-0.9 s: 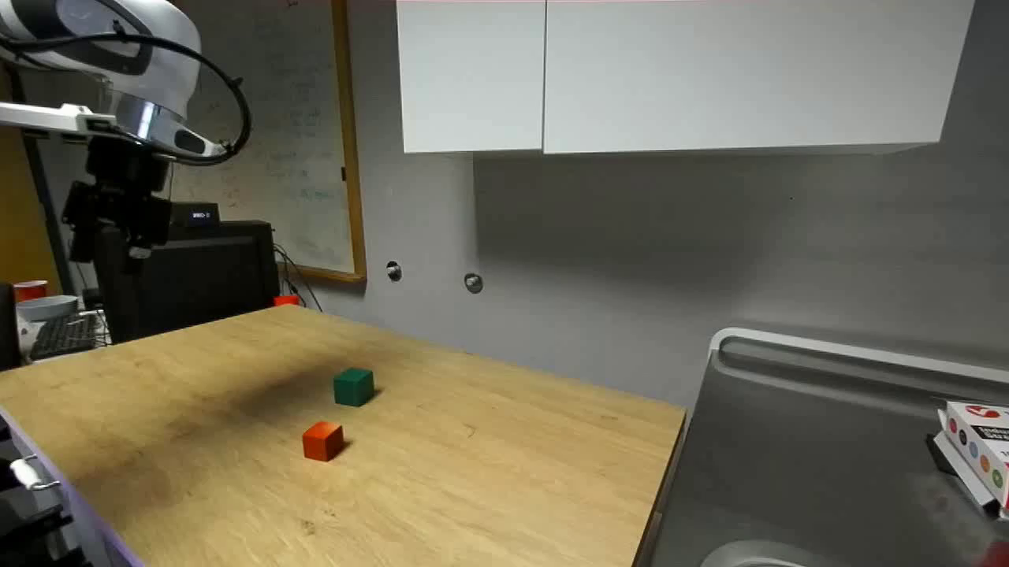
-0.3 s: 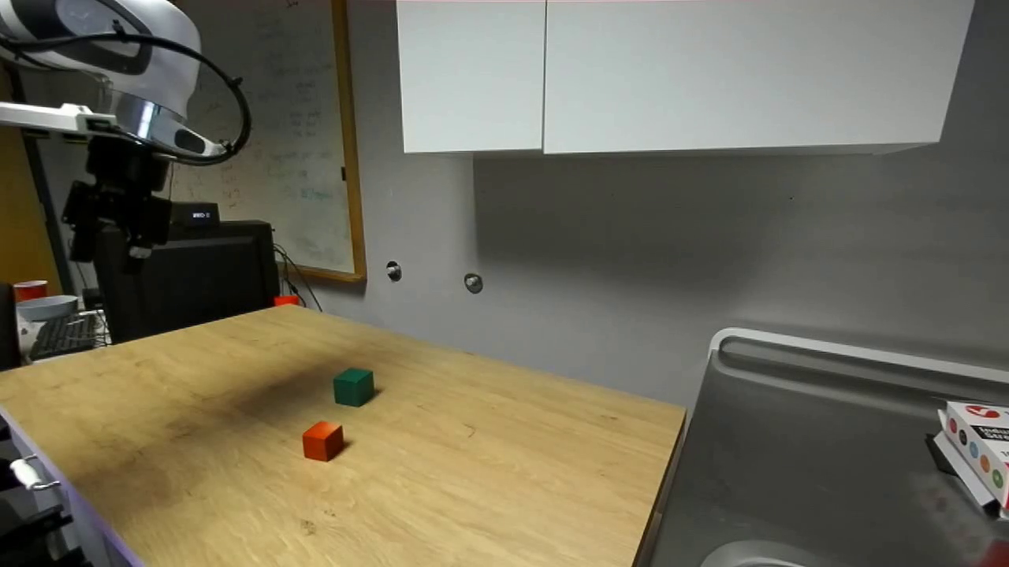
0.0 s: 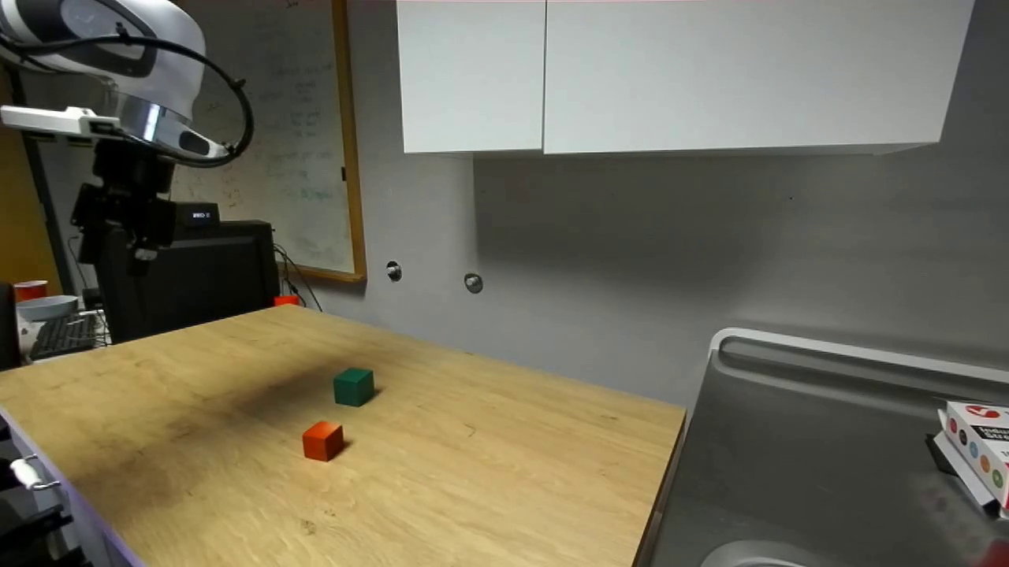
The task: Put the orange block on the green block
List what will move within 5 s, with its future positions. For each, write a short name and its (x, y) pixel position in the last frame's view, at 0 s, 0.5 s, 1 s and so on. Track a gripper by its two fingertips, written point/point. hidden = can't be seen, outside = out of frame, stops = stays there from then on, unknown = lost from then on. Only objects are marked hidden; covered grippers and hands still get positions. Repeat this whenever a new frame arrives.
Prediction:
orange block: (323, 441) (323, 441) (323, 441) (323, 441) (323, 441) (323, 441) (325, 441) (343, 409) (355, 351) (350, 344) (347, 351)
gripper: (133, 276)/(90, 264) (202, 306)/(172, 289) (259, 372)/(243, 344) (281, 416)/(277, 379) (297, 439)/(304, 399) (307, 453)/(318, 415) (313, 459)/(320, 438) (334, 427)/(338, 411) (348, 364)/(348, 354) (342, 350)/(339, 342) (342, 361)/(339, 354)

